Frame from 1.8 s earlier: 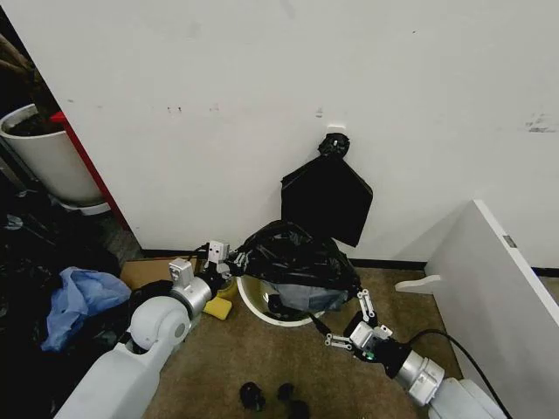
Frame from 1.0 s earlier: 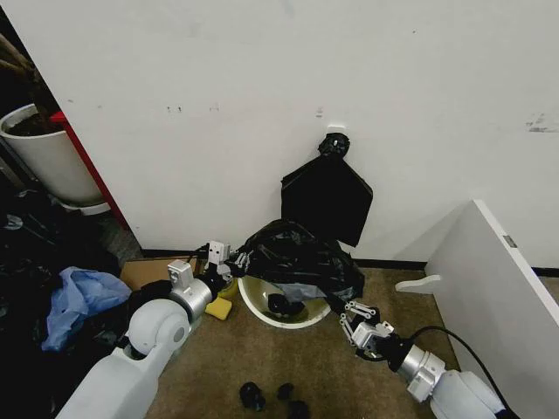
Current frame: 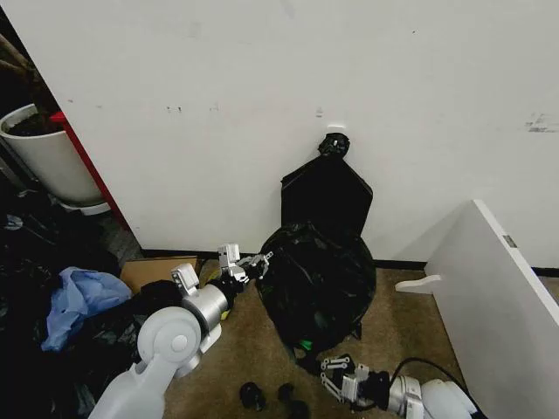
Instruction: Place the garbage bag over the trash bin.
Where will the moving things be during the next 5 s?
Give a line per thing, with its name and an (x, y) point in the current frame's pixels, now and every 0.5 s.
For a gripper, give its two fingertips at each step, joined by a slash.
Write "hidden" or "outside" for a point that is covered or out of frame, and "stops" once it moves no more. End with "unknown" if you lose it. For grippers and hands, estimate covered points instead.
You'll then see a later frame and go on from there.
black garbage bag: (316, 291) (309, 279) (302, 267) (297, 261) (311, 273) (317, 280) (323, 288) (328, 293) (331, 295) stops
white round trash bin: (314, 285) (308, 277) (301, 269) (297, 264) (311, 276) (317, 283) (323, 290) (328, 295) (331, 297) stops
robot's left gripper: (269, 245)/(270, 245) (276, 254)/(277, 253) (261, 249)/(262, 249) (255, 240)/(257, 240) (269, 250)/(271, 250) (278, 255)/(279, 255) (284, 260)/(285, 261) (284, 264)/(286, 264) (288, 263)/(290, 263) (289, 265)/(291, 266) (289, 272)/(291, 272)
robot's right gripper: (297, 371)/(297, 371) (304, 335)/(303, 335) (317, 327)/(312, 335) (357, 286)/(341, 316) (335, 271)/(310, 272) (330, 279)/(323, 278) (337, 278)/(337, 278) (330, 269)/(330, 269) (309, 280)/(309, 279) (316, 271)/(316, 271) (337, 258)/(337, 258)

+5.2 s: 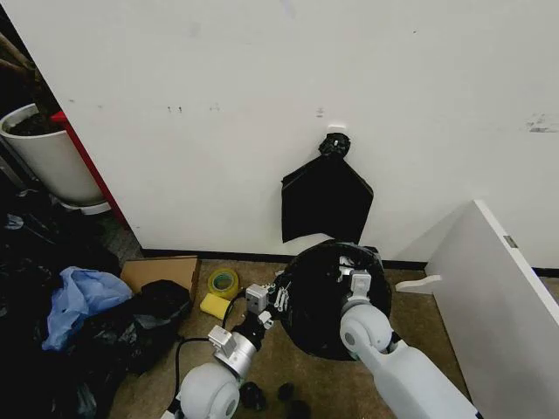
black garbage bag: (334, 299) (320, 298) (317, 292) (328, 292) (326, 293) (328, 298) (324, 297) (320, 296) (305, 284) (308, 288) (312, 292)
white round trash bin: (334, 301) (320, 299) (317, 293) (328, 294) (326, 295) (328, 299) (324, 299) (320, 298) (305, 285) (309, 290) (313, 296)
robot's left gripper: (290, 273)/(292, 273) (279, 264)/(280, 265) (277, 257)/(278, 257) (285, 259)/(286, 260) (282, 259)/(284, 260) (285, 262)/(286, 263) (281, 261)/(282, 262) (278, 261)/(279, 261) (266, 251)/(267, 252) (267, 247)/(269, 248) (271, 252)/(272, 253)
robot's right gripper: (334, 261)/(334, 261) (322, 287)/(322, 287) (308, 314)/(307, 314) (313, 301)/(313, 301) (316, 288)/(316, 288) (324, 270)/(323, 270) (321, 268)/(321, 268) (317, 266)/(317, 266) (307, 243)/(290, 254) (359, 223)/(334, 248) (376, 224)/(352, 244)

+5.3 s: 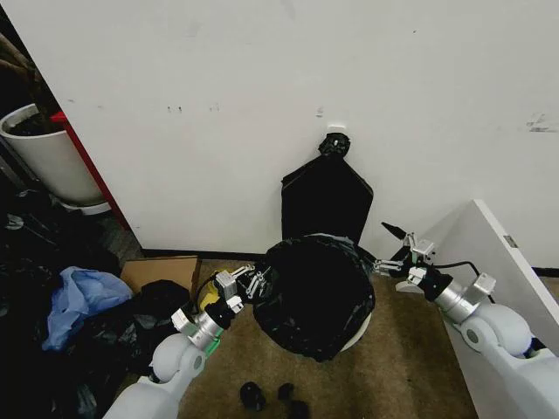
black garbage bag: (314, 295) (307, 282) (301, 268) (295, 255) (295, 254) (294, 251) (291, 247) (288, 243) (290, 244) (294, 249) (296, 251)
white round trash bin: (315, 299) (310, 285) (304, 272) (298, 258) (297, 258) (295, 254) (292, 249) (289, 246) (291, 247) (295, 251) (296, 254)
robot's left gripper: (273, 255)/(275, 256) (267, 246)/(269, 247) (254, 235)/(255, 236) (253, 231)/(254, 231) (253, 230)/(254, 230) (251, 227)/(252, 228) (243, 220)/(244, 220) (243, 220)/(245, 220) (243, 227)/(244, 227) (247, 236)/(248, 235) (252, 235)/(253, 235)
robot's right gripper: (381, 224)/(357, 244) (387, 220)/(366, 241) (397, 241)/(367, 233) (359, 275)/(335, 275) (341, 273)/(336, 274) (342, 270)/(342, 270) (350, 267)/(350, 267) (360, 262)/(352, 264) (333, 315)/(311, 325) (336, 307)/(308, 311) (342, 302)/(314, 310)

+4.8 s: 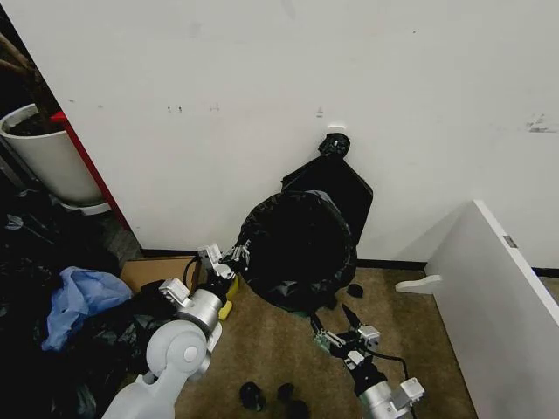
black garbage bag: (297, 251) (295, 251) (294, 261) (292, 292) (289, 300) (291, 302) (292, 305) (295, 309) (292, 300) stops
white round trash bin: (297, 254) (295, 254) (294, 264) (292, 293) (289, 302) (290, 304) (291, 306) (293, 310) (291, 301) stops
robot's left gripper: (250, 235)/(251, 235) (250, 236)/(252, 236) (247, 239)/(249, 239) (253, 258)/(254, 258) (251, 261)/(253, 262) (250, 261)/(251, 262) (254, 262)/(256, 263) (255, 259)/(256, 260) (248, 255)/(249, 256) (251, 258)/(252, 259) (247, 255)/(248, 256)
robot's right gripper: (339, 306)/(311, 310) (349, 290)/(320, 302) (366, 305)/(355, 340) (399, 233)/(380, 237) (354, 258)/(329, 275) (362, 251)/(341, 268) (370, 249)/(347, 261) (376, 253)/(353, 264) (386, 239)/(366, 245) (370, 252)/(347, 262) (379, 240)/(356, 252)

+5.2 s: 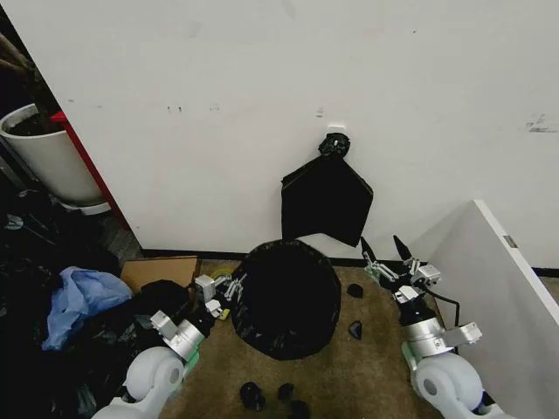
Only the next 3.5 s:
black garbage bag: (286, 299) (286, 318) (283, 327) (276, 328) stops
white round trash bin: (286, 300) (286, 319) (282, 329) (276, 329) stops
robot's left gripper: (249, 264)/(250, 265) (250, 287)/(251, 287) (246, 302)/(253, 302) (224, 301)/(247, 300) (201, 238)/(242, 246) (203, 232)/(244, 236) (204, 238)/(244, 242) (205, 237)/(244, 242)
robot's right gripper: (391, 237)/(364, 240) (377, 236)/(339, 253) (375, 239)/(337, 255) (374, 239)/(337, 255) (434, 236)/(391, 238) (441, 244)/(397, 247) (432, 244)/(388, 249) (426, 244)/(384, 248)

